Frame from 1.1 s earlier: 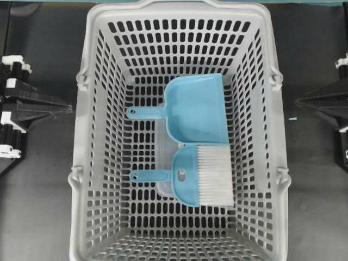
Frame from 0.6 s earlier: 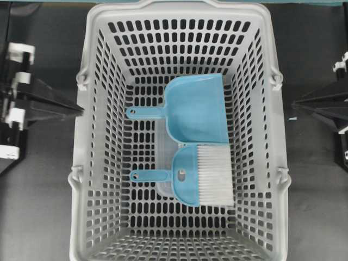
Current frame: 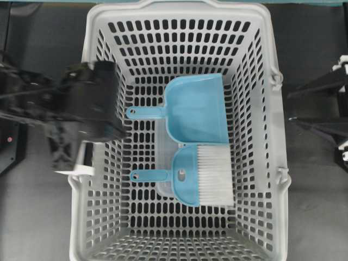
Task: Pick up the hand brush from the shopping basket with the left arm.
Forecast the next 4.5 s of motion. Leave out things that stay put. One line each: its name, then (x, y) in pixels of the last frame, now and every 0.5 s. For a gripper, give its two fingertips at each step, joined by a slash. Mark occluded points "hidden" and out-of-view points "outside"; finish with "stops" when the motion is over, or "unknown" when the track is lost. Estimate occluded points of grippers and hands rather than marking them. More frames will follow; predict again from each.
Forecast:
blue hand brush with white bristles: (190, 175) (190, 175) (190, 175) (190, 175) (190, 175) (193, 174) (203, 178) (192, 148) (194, 143) (195, 138)
blue dustpan: (186, 110) (186, 110) (186, 110) (186, 110) (186, 109) (186, 102) stops
left gripper: (99, 108)/(96, 148) (130, 123)/(126, 164) (145, 145)/(142, 180) (149, 156)/(148, 185) (148, 161)/(147, 182) (149, 167)/(148, 176) (152, 166)/(151, 176) (129, 136)/(127, 147) (131, 130)/(129, 141) (133, 126)/(131, 137)

